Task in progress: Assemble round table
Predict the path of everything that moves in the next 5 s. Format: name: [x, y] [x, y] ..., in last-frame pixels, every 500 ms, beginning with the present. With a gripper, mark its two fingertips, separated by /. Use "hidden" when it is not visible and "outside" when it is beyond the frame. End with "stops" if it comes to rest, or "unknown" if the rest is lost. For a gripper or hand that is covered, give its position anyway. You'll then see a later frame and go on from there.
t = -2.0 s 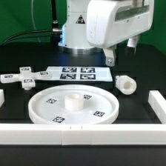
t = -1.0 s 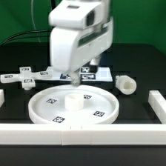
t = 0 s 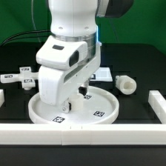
white round tabletop: [74, 106] [75, 105] [77, 105] [86, 107] [99, 109] [108, 109] stops
gripper: [67, 110]/[81, 96] [70, 107]/[79, 98] [70, 107]/[79, 98] [80, 112]/[87, 102] [93, 112]/[99, 102] [102, 112]/[109, 102] [100, 114]/[110, 100] [97, 96]/[112, 84] [119, 78]/[139, 71] [117, 76]/[139, 70] [117, 73]/[139, 70]

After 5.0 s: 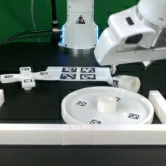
white round tabletop: [108, 109] [108, 109] [108, 109] [108, 109] [105, 107] [104, 106] stops
white cylindrical table leg: [125, 83] [125, 83] [125, 83] hidden hidden hidden hidden [120, 63] [122, 65] [124, 60] [118, 61]
gripper: [117, 73]/[139, 70] [116, 74]/[139, 71] [120, 80]/[142, 76] [122, 86]/[143, 83] [125, 86]/[140, 83] [126, 81]/[139, 78] [121, 68]/[135, 63] [116, 65]/[131, 62] [118, 65]/[134, 63] [118, 54]/[136, 53] [112, 52]/[131, 50]

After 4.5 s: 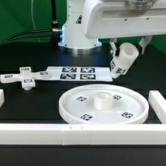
white cylindrical table leg: [124, 60] [118, 61] [112, 63] [108, 66] [107, 71] [107, 76] [105, 78] [103, 81] stops
gripper: [118, 54]/[136, 53] [112, 52]/[131, 50] [106, 50]/[126, 49] [97, 52]/[117, 50] [96, 58]/[116, 57] [98, 66]/[117, 65] [98, 69]/[118, 68] [98, 72]/[119, 71] [91, 65]/[122, 63] [87, 54]/[119, 53] [87, 61]/[117, 58]

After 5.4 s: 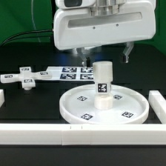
white round tabletop: [104, 106] [104, 106] [104, 106] [104, 106] [107, 106] [110, 106] stops
white cylindrical table leg: [103, 81] [103, 81] [103, 81] [103, 81] [106, 81] [110, 82] [112, 81] [110, 82] [109, 83] stops
gripper: [91, 66]/[121, 62] [88, 71]/[117, 68] [90, 74]/[114, 71] [93, 73]/[111, 71] [97, 73]/[116, 73] [103, 72]/[118, 74] [110, 71]/[119, 75] [110, 71]/[111, 76] [112, 70]/[110, 76] [109, 70]/[116, 76] [98, 73]/[121, 74]

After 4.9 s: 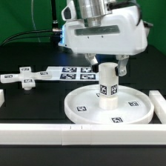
white cylindrical table leg: [109, 83] [109, 83] [109, 83] [109, 83] [109, 83] [109, 83] [109, 83] [109, 83] [109, 83] [110, 84] [111, 85]
gripper: [98, 72]/[119, 75] [96, 74]/[124, 73] [93, 77]/[123, 73] [92, 79]/[120, 72] [99, 80]/[116, 72] [100, 81]/[109, 72] [112, 80]/[107, 72] [117, 80]/[104, 72] [115, 80]/[105, 74] [114, 79]/[106, 74] [110, 81]/[113, 76]

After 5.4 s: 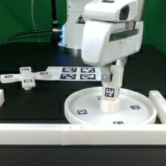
gripper: [108, 81]/[117, 76] [102, 80]/[119, 78] [102, 79]/[121, 79] [102, 78]/[120, 80] [108, 76]/[120, 81] [108, 75]/[121, 82] [104, 75]/[127, 81] [99, 77]/[129, 78] [98, 79]/[128, 76] [102, 81]/[125, 73] [104, 82]/[118, 72]

